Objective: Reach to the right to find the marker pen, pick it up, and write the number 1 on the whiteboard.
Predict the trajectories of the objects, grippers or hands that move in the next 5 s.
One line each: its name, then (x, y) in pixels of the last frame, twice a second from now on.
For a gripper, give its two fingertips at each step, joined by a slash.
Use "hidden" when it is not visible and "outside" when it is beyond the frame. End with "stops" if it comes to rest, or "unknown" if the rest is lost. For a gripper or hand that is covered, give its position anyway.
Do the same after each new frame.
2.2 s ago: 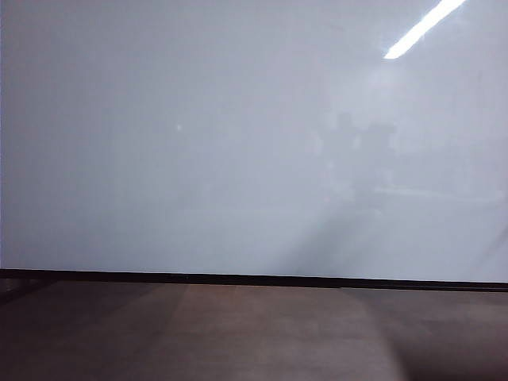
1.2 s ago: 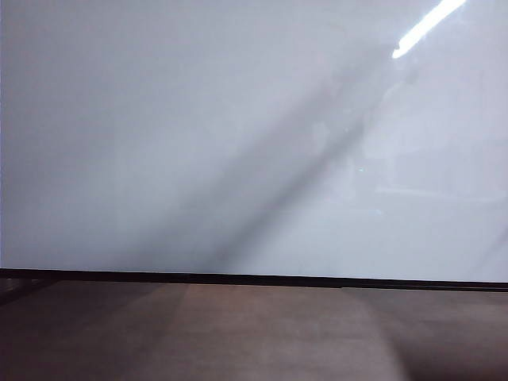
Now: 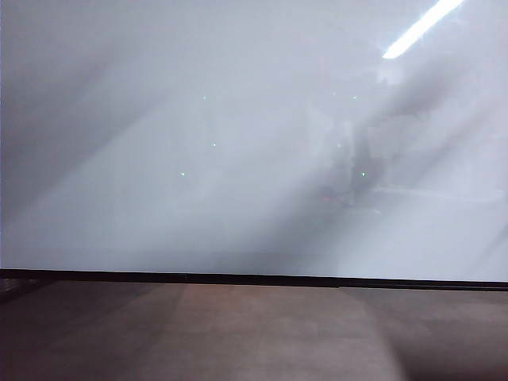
robot's left gripper: outside (336, 43)/(336, 43) (355, 81)/(355, 81) (356, 82)/(356, 82) (357, 98)/(357, 98) (357, 100)/(357, 100) (355, 106)/(355, 106) (354, 107)/(354, 107) (239, 1)/(239, 1) outside outside

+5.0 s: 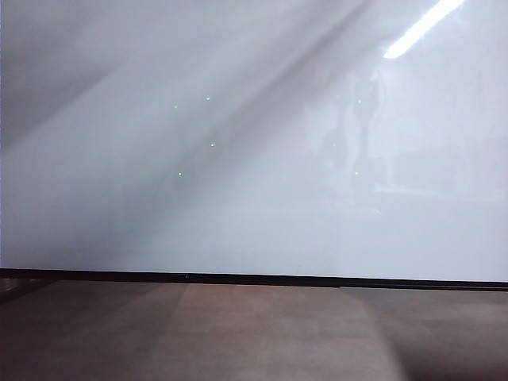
marker pen: hidden hidden (412, 1) (415, 1) (416, 1) (424, 3) (431, 17) (431, 32) (434, 52) hidden hidden
robot's right gripper: outside outside outside outside outside outside (435, 15)/(442, 13) (436, 34)/(443, 32) (437, 49)/(444, 47) outside outside

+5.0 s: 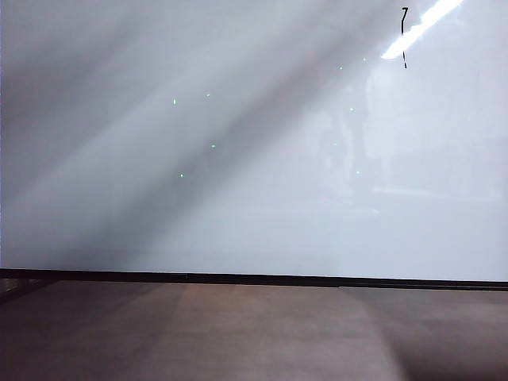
robot's left gripper: outside outside outside (360, 35)/(360, 35) (369, 69)/(369, 69) (365, 82)/(365, 82) (359, 93)/(359, 93) (288, 25)/(288, 25) outside outside (42, 116)/(42, 116)
robot's right gripper: outside outside outside outside outside outside outside outside outside outside (455, 15)/(462, 19)

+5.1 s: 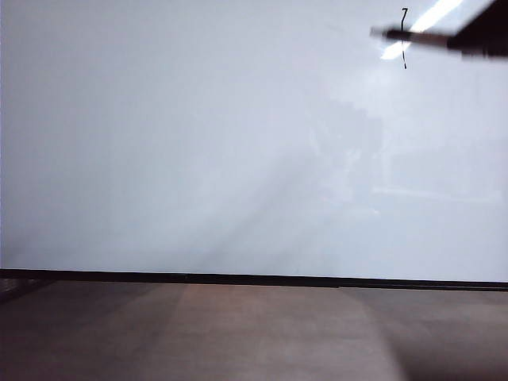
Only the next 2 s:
marker pen: (440, 40) (446, 138) (458, 185) (469, 190) hidden
robot's left gripper: (44, 146)/(44, 146) (42, 237)/(42, 237) (38, 263)/(38, 263) (13, 211)/(13, 211) outside
robot's right gripper: (453, 44)/(460, 48) (462, 148)/(469, 151) (493, 212)/(502, 214) (496, 191)/(504, 193) outside

